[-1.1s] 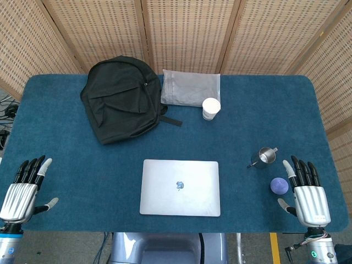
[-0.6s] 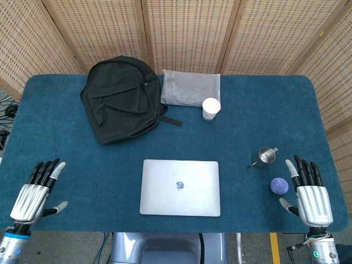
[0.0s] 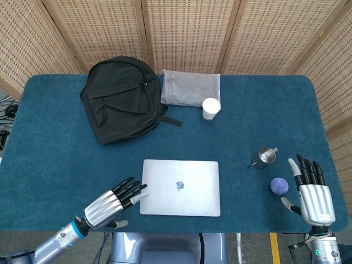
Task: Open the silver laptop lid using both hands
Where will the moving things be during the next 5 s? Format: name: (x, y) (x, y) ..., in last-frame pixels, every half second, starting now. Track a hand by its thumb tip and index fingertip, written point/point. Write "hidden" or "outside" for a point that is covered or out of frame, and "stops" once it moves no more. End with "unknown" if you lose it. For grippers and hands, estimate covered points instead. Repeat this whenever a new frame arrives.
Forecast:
silver laptop: (180, 188) (180, 188) (180, 188) (180, 188) (180, 188) (182, 184) (183, 175) (182, 163) stops
left robot hand: (127, 222)/(148, 194) (153, 219)/(181, 200) (169, 219)/(199, 202) (175, 220)/(205, 204) (178, 218)/(207, 202) (180, 214)/(207, 199) (181, 200)/(205, 185) (179, 180)/(200, 160) (179, 174)/(198, 152) (178, 172)/(198, 150) (176, 170)/(195, 146)
right robot hand: (282, 198)/(290, 160) (284, 198)/(292, 159) (286, 197)/(295, 157) (287, 196)/(298, 157) (288, 196)/(299, 157) (289, 196)/(300, 156) (289, 196)/(301, 156) (279, 199)/(286, 159) (256, 202)/(251, 171) (233, 199)/(219, 188) (219, 197)/(207, 186)

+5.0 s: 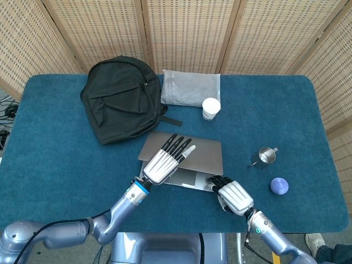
silver laptop: (181, 161) (181, 161) (181, 161) (180, 160) (182, 156) (183, 152) (183, 150) stops
left robot hand: (176, 170)/(195, 146) (175, 168)/(194, 144) (173, 156)/(191, 131) (162, 134)/(178, 109) (156, 122)/(171, 97) (157, 114)/(171, 89) (159, 108)/(171, 82) (159, 102)/(171, 75) (156, 100)/(166, 71) (139, 98)/(148, 65) (76, 145)/(64, 103)
right robot hand: (219, 197)/(207, 186) (216, 196)/(205, 186) (212, 200)/(201, 190) (211, 200)/(200, 190) (210, 200)/(199, 190) (210, 199)/(199, 188) (211, 198)/(200, 188) (211, 198)/(200, 187) (215, 194)/(203, 183) (230, 182)/(217, 166) (274, 180)/(274, 148)

